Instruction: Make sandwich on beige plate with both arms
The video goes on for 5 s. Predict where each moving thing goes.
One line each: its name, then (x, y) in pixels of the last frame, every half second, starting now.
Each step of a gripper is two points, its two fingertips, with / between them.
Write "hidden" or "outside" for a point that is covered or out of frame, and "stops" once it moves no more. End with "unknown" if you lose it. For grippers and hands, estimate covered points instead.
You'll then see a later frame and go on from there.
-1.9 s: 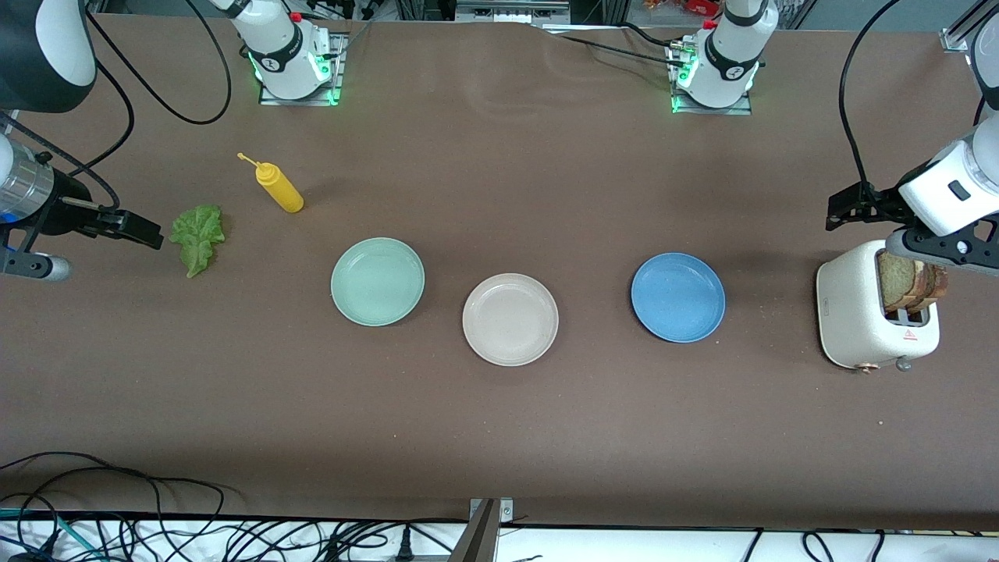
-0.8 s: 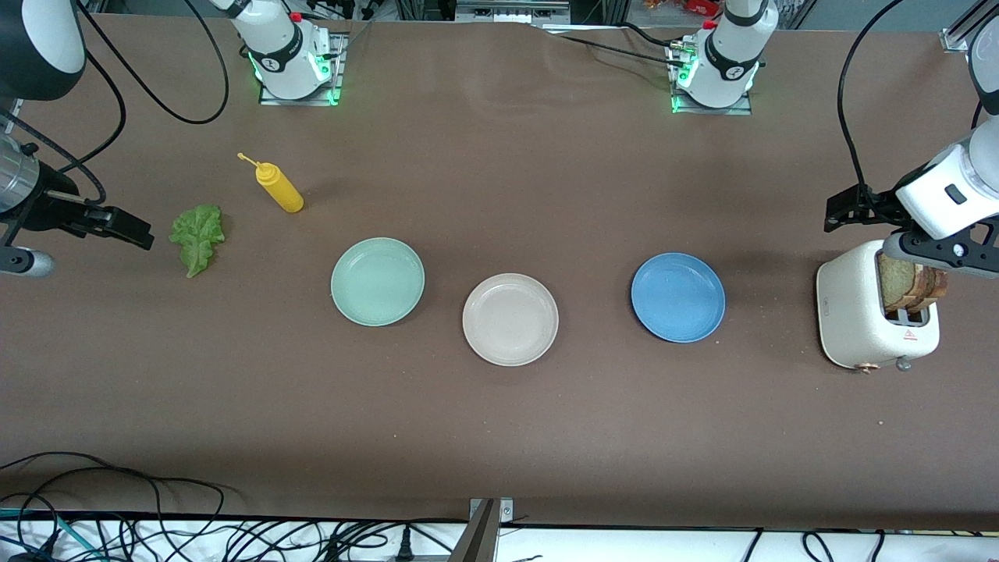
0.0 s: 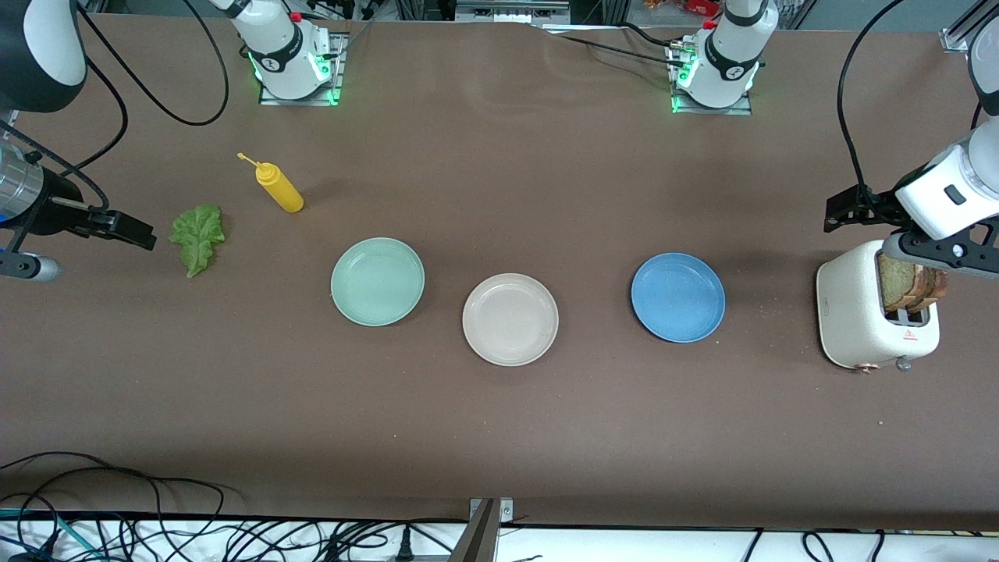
robot's left gripper: (828, 226)/(889, 239) (828, 226)/(889, 239) (822, 227)/(882, 240) (820, 227)/(880, 241) (820, 227)/(880, 241) (820, 227)/(880, 241) (820, 227)/(880, 241) (820, 228)/(880, 241) (845, 242)/(902, 248) (882, 248)/(935, 251) (892, 253)/(944, 254)

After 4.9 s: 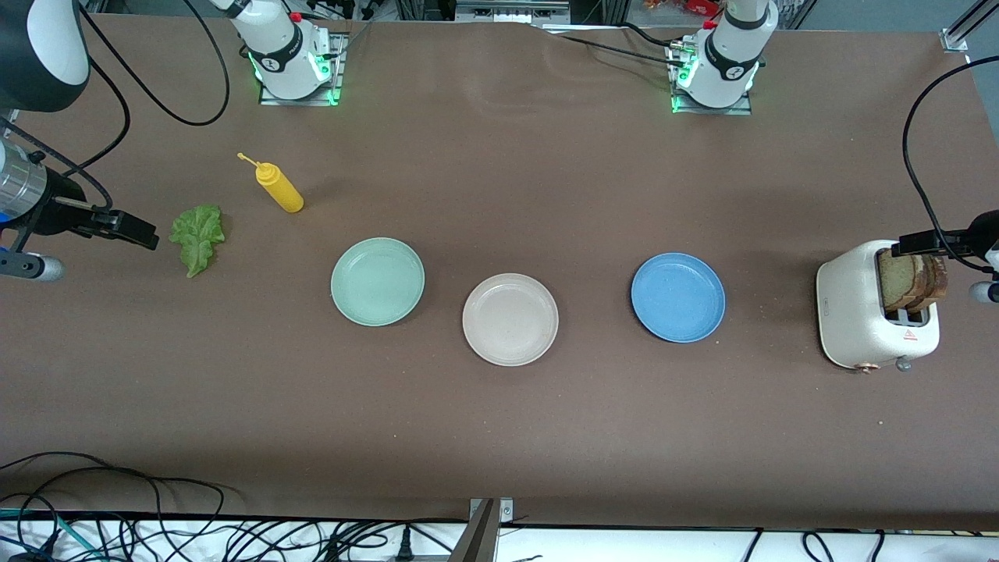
bread slice: (902, 281) (902, 281) (902, 281) (902, 281) (902, 281) (902, 281) (901, 279) (917, 271) (913, 257) (803, 245) (643, 257)
robot's left gripper: (894, 250)/(947, 252) (886, 263)/(938, 266) (892, 263)/(943, 265) (884, 262)/(935, 264) (882, 263)/(929, 265) (889, 268)/(922, 269) (900, 266)/(907, 266) (912, 259)/(919, 260) (957, 236)/(962, 237) (818, 233)/(822, 234) (655, 240)/(658, 241)

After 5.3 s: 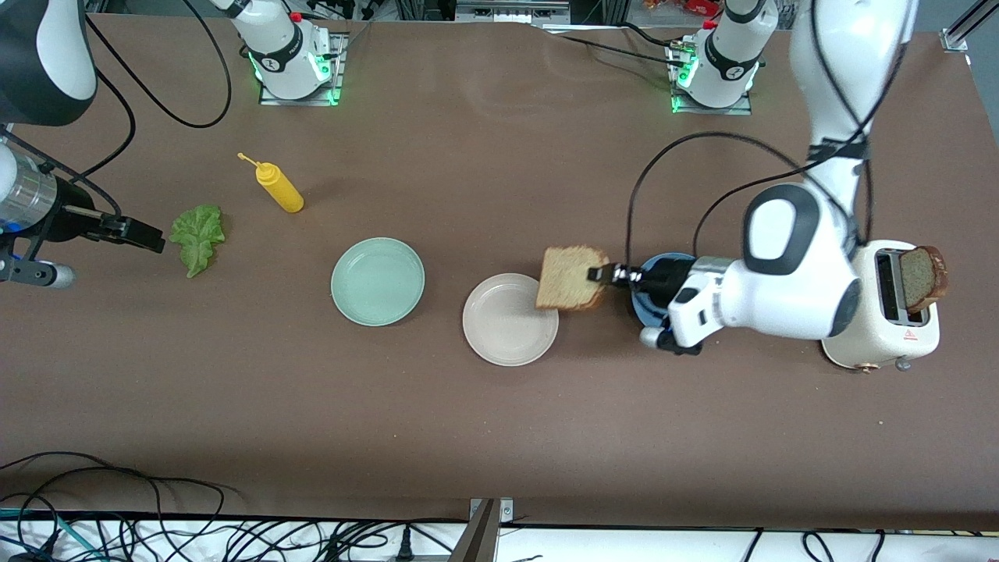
green lettuce leaf: (197, 237) (197, 237) (197, 237) (197, 237) (196, 236) (196, 233) (192, 231) (165, 230) (236, 247) (336, 270) (436, 293)
bread slice: (571, 278) (518, 303) (505, 310) (500, 314) (502, 317) (511, 320) (518, 323) stops
robot's left gripper: (590, 272)/(593, 273) (525, 299)/(528, 300) (512, 302)/(515, 302) (506, 306)/(509, 306) (513, 311)/(517, 311) (531, 323)/(551, 325) (604, 327)/(639, 331) (716, 316)/(760, 320) (790, 301)/(843, 304) (833, 299)/(887, 297) (831, 298)/(885, 297)
robot's right gripper: (101, 236)/(158, 246) (118, 250)/(171, 261) (147, 249)/(193, 258) (171, 236)/(212, 240) (170, 236)/(210, 238) (182, 239)/(204, 239) (186, 243)/(189, 243) (153, 241)/(156, 241) (188, 255)/(191, 256) (307, 274)/(309, 276) (415, 296)/(416, 298)

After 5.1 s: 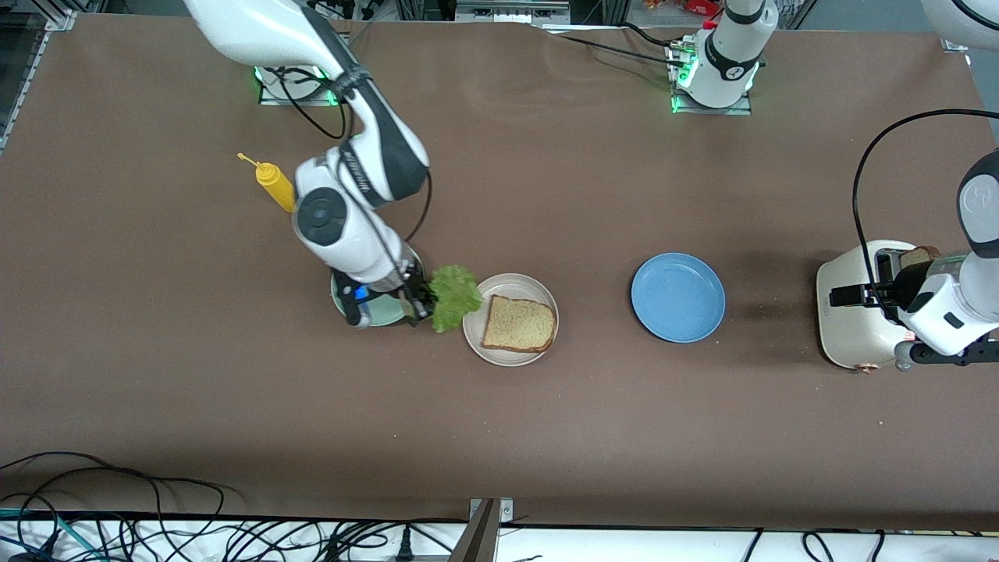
green lettuce leaf: (453, 297) (505, 325) (519, 334) stops
robot's left gripper: (833, 298)/(887, 297) (840, 298)/(894, 296) (855, 298)/(910, 294) stops
robot's right gripper: (431, 298)/(432, 300) (485, 322)/(486, 325) (503, 332)/(503, 334) (508, 320)/(509, 333) (494, 302)/(499, 343) (405, 268)/(428, 311) (267, 236)/(309, 268) (170, 230)/(220, 242) (166, 238)/(212, 231) (171, 232)/(207, 209) (197, 236)/(221, 202)

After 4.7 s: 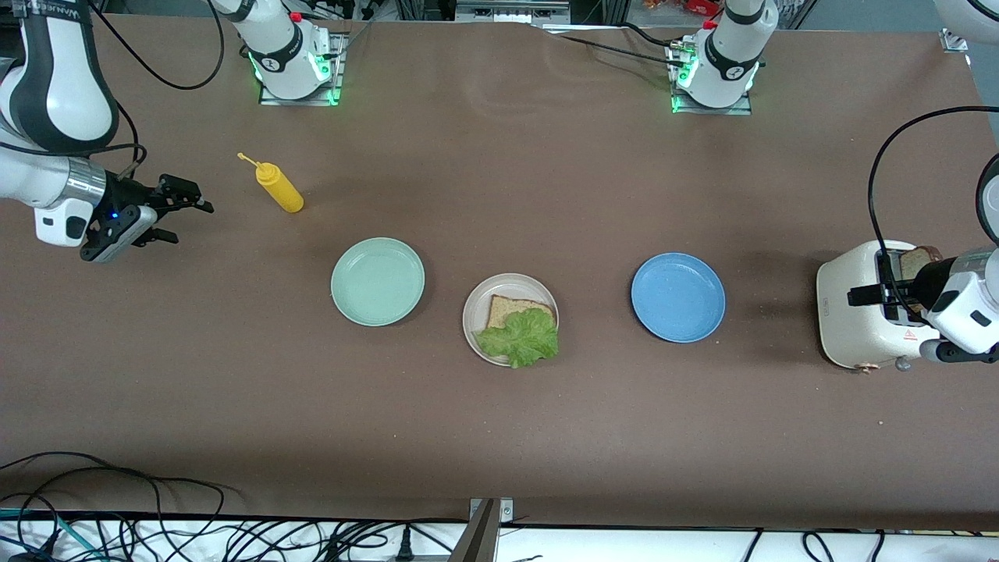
yellow mustard bottle: (279, 187) (279, 187) (279, 187) (279, 187) (279, 187) (279, 187) (281, 193) (287, 209) (293, 226) (304, 254) (327, 286)
robot's right gripper: (176, 237)/(209, 209) (209, 236)/(229, 199) (223, 234)/(233, 194) (240, 228)/(246, 188) (246, 214)/(249, 174) (258, 211)/(260, 172) (278, 218)/(280, 179) (295, 225)/(297, 190) (299, 233)/(301, 220) (305, 262)/(306, 256) (317, 296)/(318, 290)

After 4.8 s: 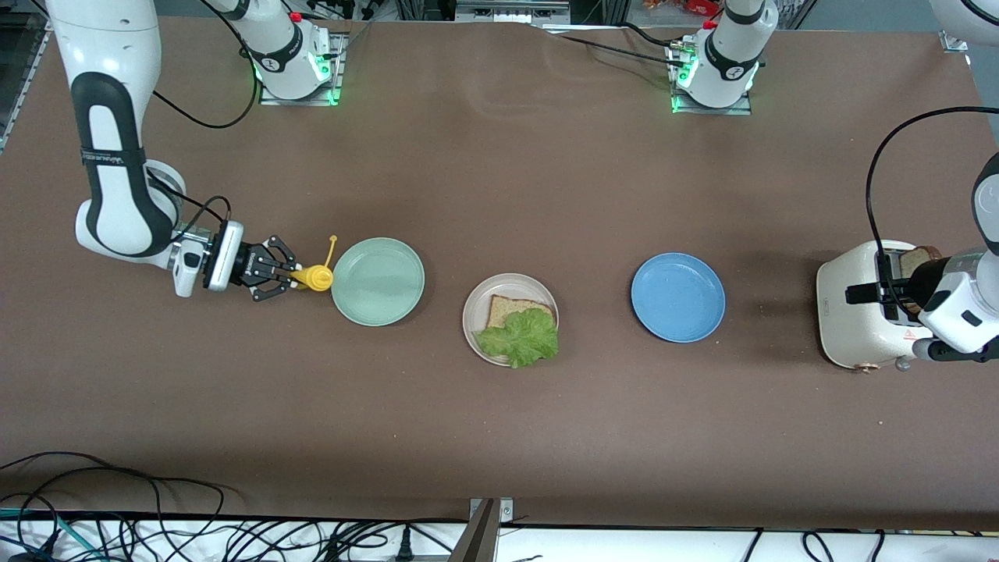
yellow mustard bottle: (312, 278) (348, 297) (383, 316) (417, 320) (435, 311) (396, 311) (314, 307) (235, 258) (217, 222) (234, 226) (249, 234)
robot's left gripper: (849, 295)/(904, 292) (849, 295)/(904, 292) (849, 295)/(904, 292) (849, 295)/(904, 292) (849, 295)/(904, 292) (851, 295)/(906, 291) (893, 292)/(949, 283) (906, 295)/(960, 285) (904, 273)/(950, 267) (925, 268)/(934, 268) (954, 268)/(959, 268)
robot's right gripper: (312, 282)/(313, 276) (336, 310)/(338, 305) (360, 316)/(363, 311) (393, 315)/(396, 310) (422, 306)/(424, 301) (390, 313)/(393, 308) (280, 301)/(282, 295) (225, 259)/(225, 253) (214, 225)/(214, 220) (242, 234)/(242, 229) (257, 244)/(258, 239)

